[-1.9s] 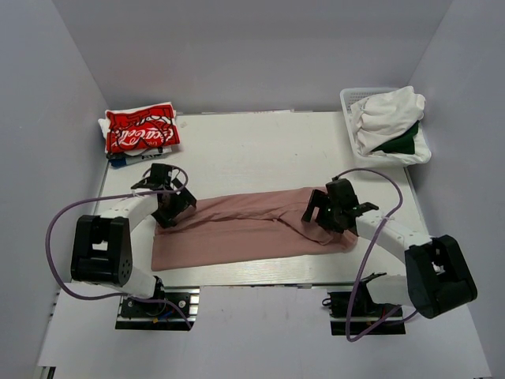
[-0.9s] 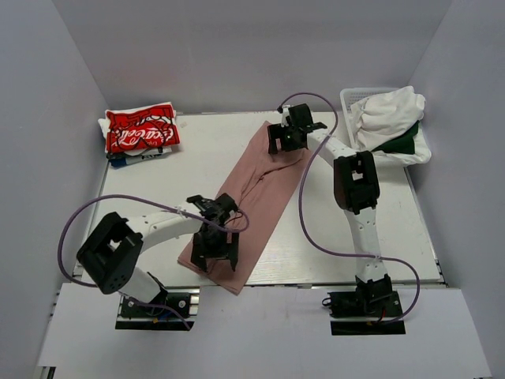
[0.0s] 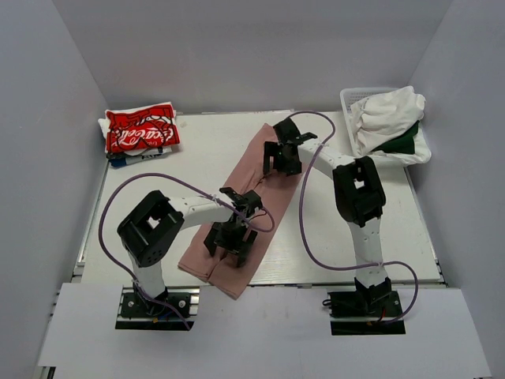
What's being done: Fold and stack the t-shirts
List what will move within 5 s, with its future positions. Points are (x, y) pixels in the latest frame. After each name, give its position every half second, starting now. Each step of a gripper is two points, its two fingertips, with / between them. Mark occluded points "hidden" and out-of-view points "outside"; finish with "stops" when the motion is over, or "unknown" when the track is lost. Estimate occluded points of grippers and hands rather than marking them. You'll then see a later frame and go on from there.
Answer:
pink t-shirt with pixel print: (247, 208) (262, 200) (266, 198) (266, 198) (267, 196) (267, 193) (269, 181) (270, 168) stops
robot's left gripper: (216, 256)/(240, 266) (253, 250)/(277, 257) (247, 228)/(273, 235) (210, 258)/(235, 257) (227, 266)/(239, 265) (236, 270)/(236, 270) (248, 211)/(248, 211) (245, 181)/(245, 181) (245, 171)/(248, 171) (221, 142)/(242, 134) (219, 201)/(241, 195)
robot's right gripper: (266, 173)/(287, 174) (260, 142)/(278, 145) (263, 135)/(283, 134) (288, 233)/(309, 229) (279, 276)/(299, 269) (290, 272)/(290, 272) (288, 224)/(288, 224) (295, 184)/(295, 184) (294, 175)/(295, 175) (286, 144)/(308, 149) (288, 202)/(308, 207)

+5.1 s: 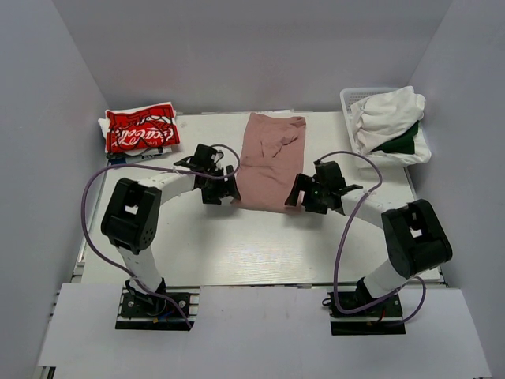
pink t-shirt with pixel print: (270, 165) (271, 164) (265, 179) (262, 188) (260, 189) (260, 185) (260, 179) stops
robot's left gripper: (222, 203)/(241, 198) (239, 206)/(239, 206) (233, 223)/(233, 223) (231, 214)/(231, 214) (227, 176)/(227, 176) (228, 154)/(228, 154) (222, 148)/(243, 141) (228, 159)/(249, 155) (233, 173)/(252, 169) (225, 164)/(246, 162) (222, 164)/(242, 168)
robot's right gripper: (286, 203)/(306, 209) (289, 205)/(296, 207) (298, 215)/(298, 215) (298, 216)/(298, 216) (296, 190)/(296, 190) (294, 167)/(294, 167) (284, 152)/(302, 157) (276, 163)/(292, 166) (272, 161)/(286, 164) (277, 154)/(290, 157) (286, 146)/(302, 145)

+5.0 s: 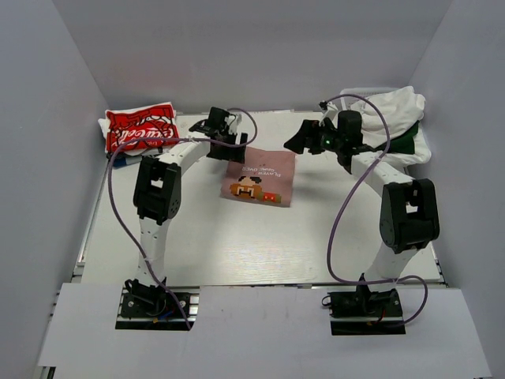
pink t-shirt with pixel print: (259, 177) (259, 178) (248, 168) (214, 141) (174, 119) (156, 115) (146, 112) (141, 116) (137, 122) stops
robot's left gripper: (223, 158)/(243, 162) (226, 166)/(244, 170) (237, 168)/(237, 168) (206, 125)/(206, 126) (164, 107)/(165, 108) (141, 96)/(142, 96) (121, 98)/(122, 98) (111, 105)/(112, 105) (88, 108)/(114, 107) (113, 110)/(138, 106) (161, 177)/(183, 168)
robot's right gripper: (285, 144)/(300, 143) (292, 153)/(309, 152) (305, 155)/(323, 155) (308, 156)/(327, 156) (309, 157)/(328, 158) (307, 153)/(326, 153) (304, 150)/(323, 151) (305, 151)/(324, 153) (309, 149)/(329, 150) (312, 158)/(332, 159) (314, 181)/(332, 183)

